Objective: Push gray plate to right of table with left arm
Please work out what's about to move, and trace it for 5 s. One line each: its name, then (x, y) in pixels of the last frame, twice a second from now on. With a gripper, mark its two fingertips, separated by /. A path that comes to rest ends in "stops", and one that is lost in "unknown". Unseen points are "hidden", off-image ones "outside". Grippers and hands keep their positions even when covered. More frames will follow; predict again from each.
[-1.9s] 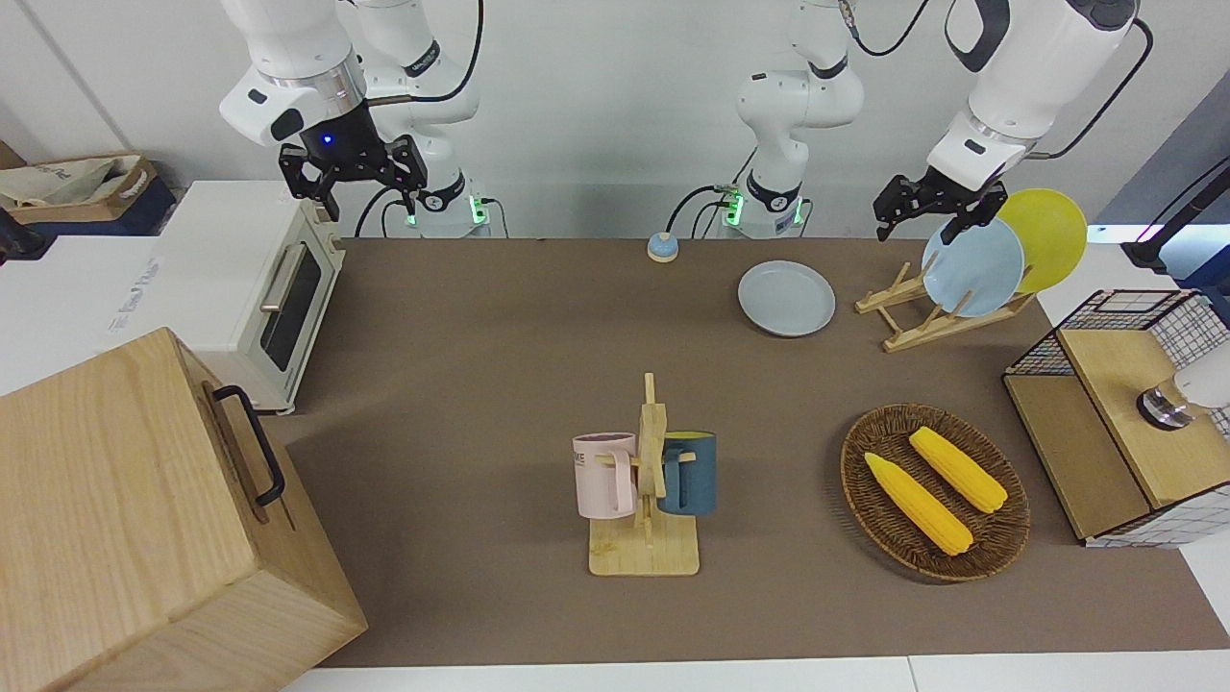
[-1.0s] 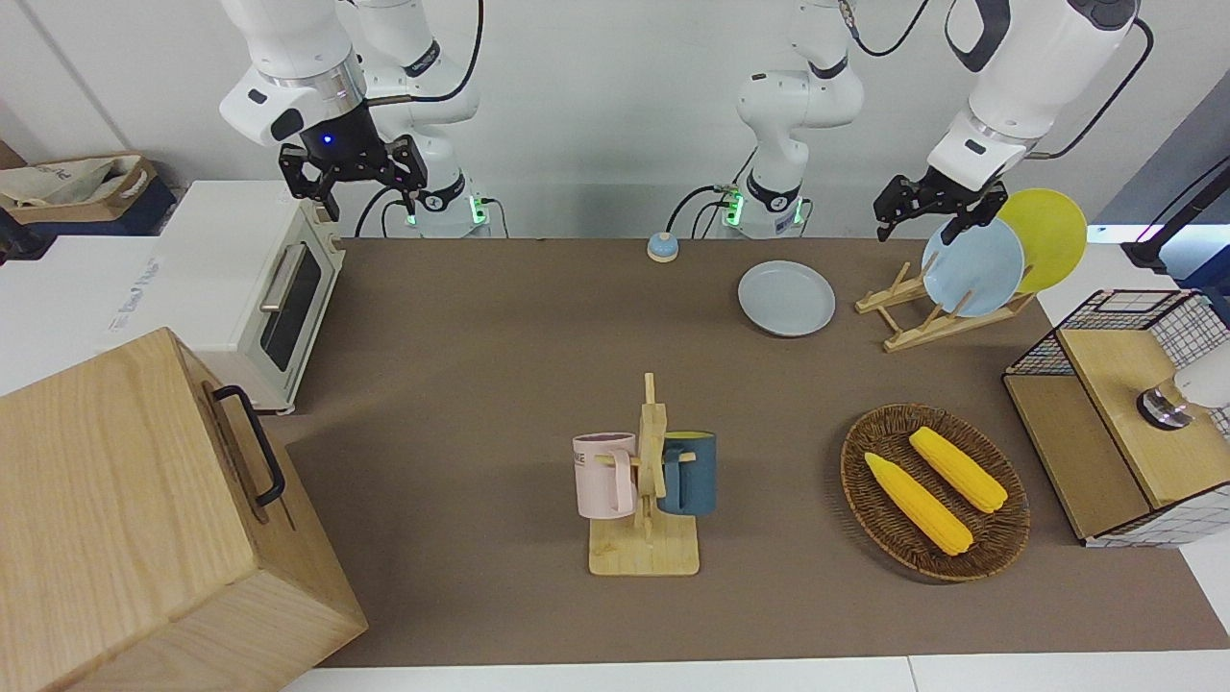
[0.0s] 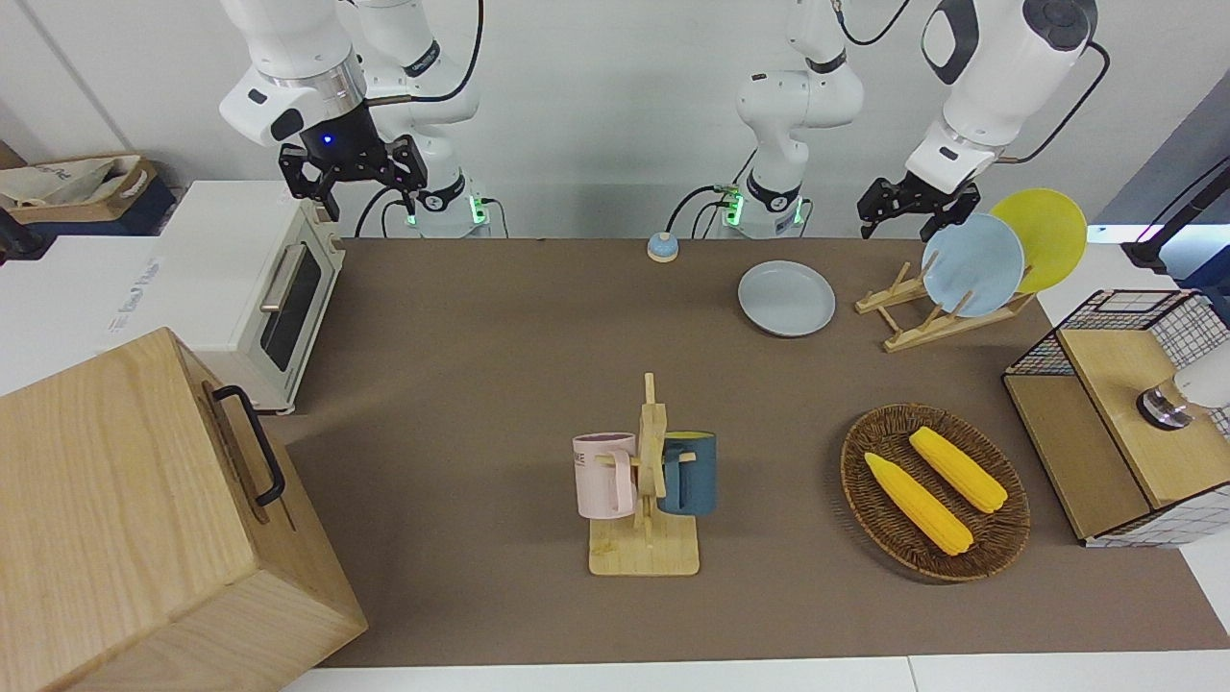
gray plate: (786, 298) (786, 298) (786, 298) (786, 298) (786, 298) (786, 298) (784, 298) (780, 300) (780, 308) (776, 310) (738, 317)
right gripper: (863, 236)/(924, 240) (841, 246)/(895, 250) (826, 263)/(877, 267) (815, 278)/(863, 281) (810, 294)/(857, 295) (806, 305)/(853, 305) (811, 309)/(844, 309) (822, 311)/(828, 311) (821, 311)/(826, 311) (816, 312)/(822, 312) (778, 321)/(784, 321)

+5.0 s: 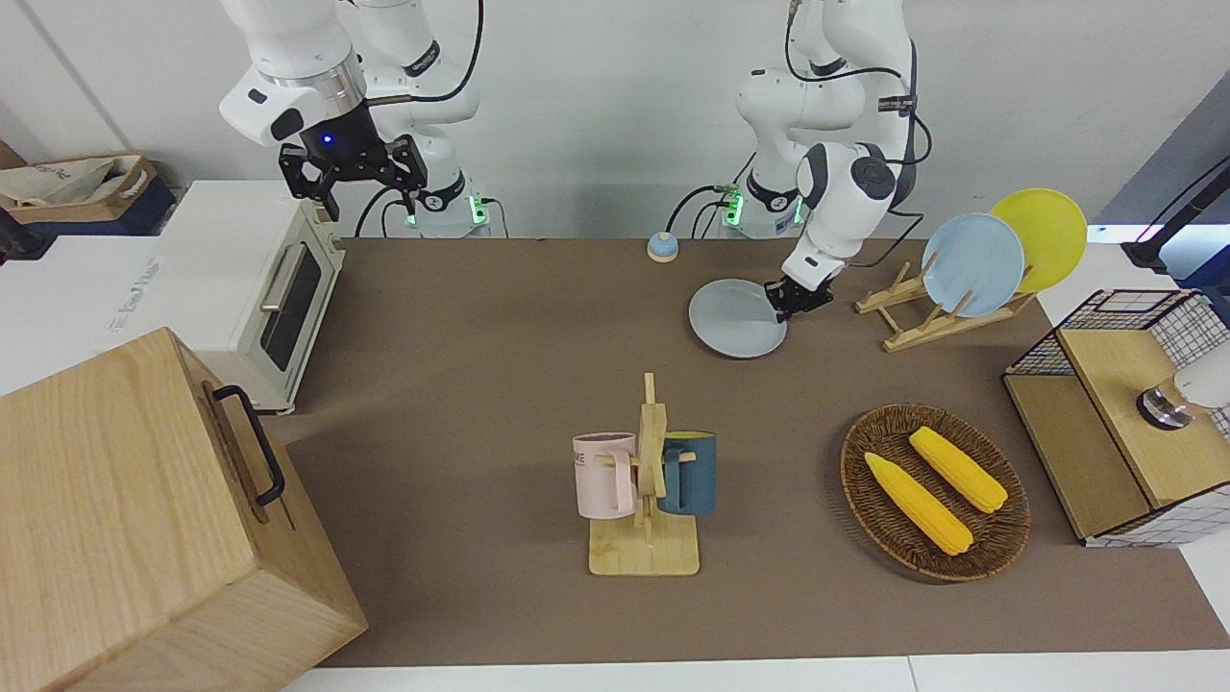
gray plate: (738, 317) (688, 324) (638, 331) (585, 335) (539, 339) (511, 339) stops
right gripper: (778, 321)/(784, 321) (729, 326)/(735, 326) (680, 331)/(686, 331) (627, 333)/(633, 333) (583, 337)/(589, 337) (556, 337)/(562, 337) (540, 337)/(565, 335) (543, 335)/(592, 331) (584, 331)/(639, 325) (662, 313)/(720, 310) (748, 289)/(808, 291)

